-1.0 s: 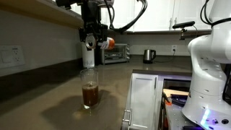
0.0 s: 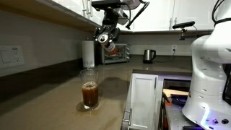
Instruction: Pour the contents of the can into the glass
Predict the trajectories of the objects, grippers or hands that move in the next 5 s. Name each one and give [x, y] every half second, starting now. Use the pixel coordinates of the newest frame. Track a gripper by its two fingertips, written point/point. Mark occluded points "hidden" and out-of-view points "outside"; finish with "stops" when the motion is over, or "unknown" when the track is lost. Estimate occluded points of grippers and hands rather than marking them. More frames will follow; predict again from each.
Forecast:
orange and white drink can: [108, 44] [108, 47] [108, 50] [107, 54] [106, 59] [104, 66] [104, 69] [104, 72] stops
gripper: [107, 48]/[99, 48] [107, 47]/[99, 46] [110, 51]/[101, 49] [108, 53]/[101, 51] [107, 58]/[100, 56] [104, 64]/[98, 63] [103, 69]/[97, 68] [104, 69]/[98, 68] [104, 70]/[97, 70] [106, 70]/[96, 69] [108, 70]/[96, 69]

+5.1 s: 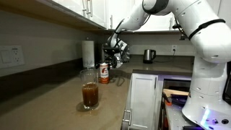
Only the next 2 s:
gripper: [108, 70]/[97, 69] [109, 69]/[98, 68] [112, 67]/[101, 67] [116, 62]/[105, 64] [118, 59]/[107, 61]

